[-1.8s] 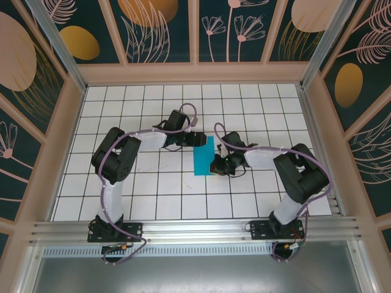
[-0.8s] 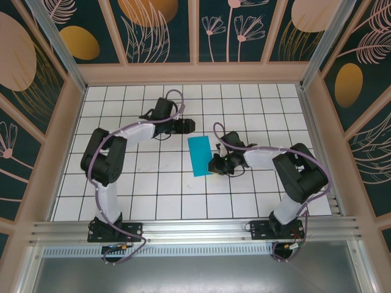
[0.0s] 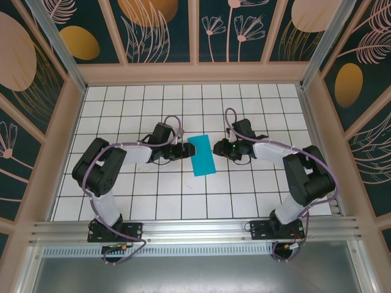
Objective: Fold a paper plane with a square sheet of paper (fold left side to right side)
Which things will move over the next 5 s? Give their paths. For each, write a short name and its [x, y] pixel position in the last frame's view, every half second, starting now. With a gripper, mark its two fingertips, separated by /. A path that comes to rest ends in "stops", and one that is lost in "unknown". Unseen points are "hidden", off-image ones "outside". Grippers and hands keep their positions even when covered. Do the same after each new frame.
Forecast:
robot's left gripper: [186, 154]/[195, 152] [191, 149]/[199, 147] [191, 147]/[199, 145] [189, 147]/[198, 145] [189, 148]/[198, 146] [185, 148]/[194, 147] [190, 159]/[201, 162] [202, 166]/[214, 171] [204, 166]/[218, 173] [203, 166]/[214, 171] [206, 167]/[212, 170]
robot's right gripper: [215, 152]/[221, 154] [214, 148]/[221, 151] [209, 137]/[217, 140] [203, 137]/[209, 139] [202, 139]/[207, 140] [204, 143]/[208, 145] [205, 148]/[207, 149] stops

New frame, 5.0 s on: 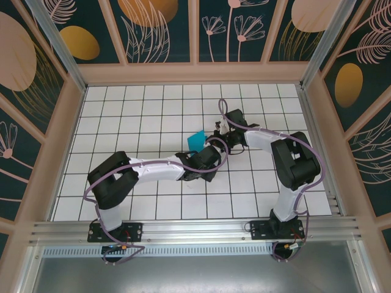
robot's left gripper: [206, 167]/[212, 170] [210, 167]/[210, 167] [209, 168]/[209, 168] [205, 165]/[205, 165] [204, 166]/[204, 166] [197, 162]/[197, 162] [194, 160]/[195, 160] [194, 160]/[194, 160] stops
robot's right gripper: [204, 148]/[206, 149] [204, 148]/[207, 149] [207, 135]/[215, 140] [223, 151]/[223, 151] [212, 168]/[212, 168] stops

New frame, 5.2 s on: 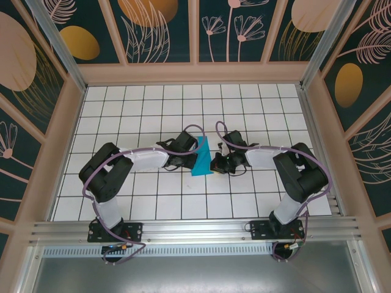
robot's left gripper: [190, 160]/[191, 160] [190, 161]/[190, 161] [190, 161]/[191, 161] [190, 161]/[191, 161] [191, 161]/[191, 161] [191, 161]/[191, 161] [190, 160]/[191, 161] [191, 155]/[196, 156] [199, 170]/[203, 171] [198, 171]/[203, 172] [197, 173]/[202, 174]
robot's right gripper: [211, 170]/[211, 170] [210, 169]/[211, 170] [209, 158]/[210, 158] [198, 152]/[198, 152] [199, 155]/[199, 155] [202, 158]/[202, 158] stops

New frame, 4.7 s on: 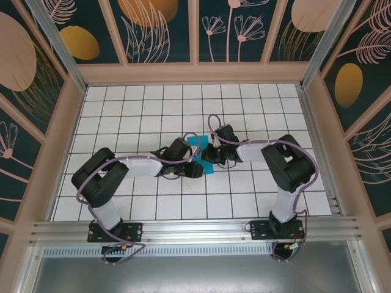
blue folded paper: [200, 155] [200, 155] [200, 155] [200, 155] [200, 155] [200, 155] [204, 152] [208, 149] [211, 146] [209, 150] [209, 150]
robot's left gripper: [198, 172]/[202, 173] [197, 174]/[201, 174] [194, 175]/[198, 176] [198, 167]/[203, 167] [197, 171]/[201, 172] [197, 171]/[201, 172] [197, 171]/[201, 172] [196, 171]/[201, 172] [196, 171]/[200, 172] [203, 157]/[207, 158] [201, 161]/[205, 161]
robot's right gripper: [202, 158]/[203, 159] [202, 158]/[203, 159] [202, 158]/[203, 159] [202, 158]/[203, 159] [203, 159]/[204, 159] [202, 162]/[202, 162] [201, 164]/[201, 164] [204, 161]/[204, 161] [214, 151]/[214, 151] [210, 156]/[210, 156] [210, 156]/[210, 156]

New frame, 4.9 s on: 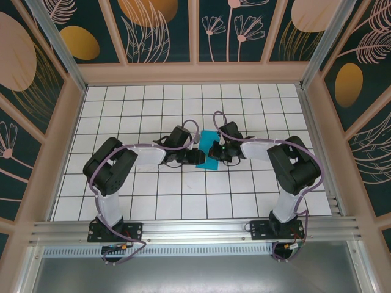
robot's left gripper: [201, 160]/[205, 160] [200, 161]/[204, 161] [200, 161]/[204, 162] [199, 161]/[203, 162] [200, 161]/[203, 162] [199, 161]/[203, 161] [202, 155]/[207, 155] [205, 158]/[209, 158] [204, 160]/[207, 161] [202, 164]/[206, 165] [196, 171]/[199, 173]
robot's right gripper: [210, 156]/[210, 156] [209, 151]/[210, 151] [210, 153]/[210, 153] [213, 152]/[213, 153] [221, 147]/[221, 147] [212, 152]/[212, 152] stops

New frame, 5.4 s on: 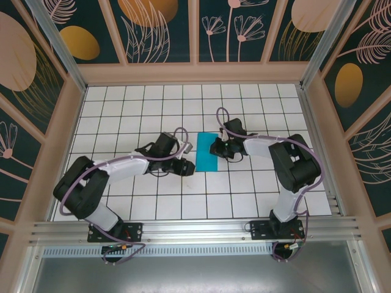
blue folded paper: [207, 151] [207, 151] [206, 151] [206, 151] [207, 146] [213, 133] [212, 121] [209, 115] [209, 115] [202, 116] [186, 120]
robot's left gripper: [189, 170]/[194, 171] [192, 153]/[201, 154] [199, 152]/[201, 152] [196, 151]/[197, 151] [195, 152]/[197, 152] [180, 134]/[196, 135] [190, 129]/[201, 128] [198, 129]/[202, 128] [200, 128]/[201, 127] [195, 130]/[195, 130] [182, 135]/[182, 135]
robot's right gripper: [211, 152]/[212, 152] [220, 138]/[228, 142] [220, 146]/[228, 149] [213, 148]/[221, 152] [207, 149]/[210, 151] [217, 135]/[217, 135] [218, 115]/[218, 115] [214, 112]/[214, 112] [214, 112]/[214, 112] [219, 115]/[225, 118] [249, 129]/[260, 134]

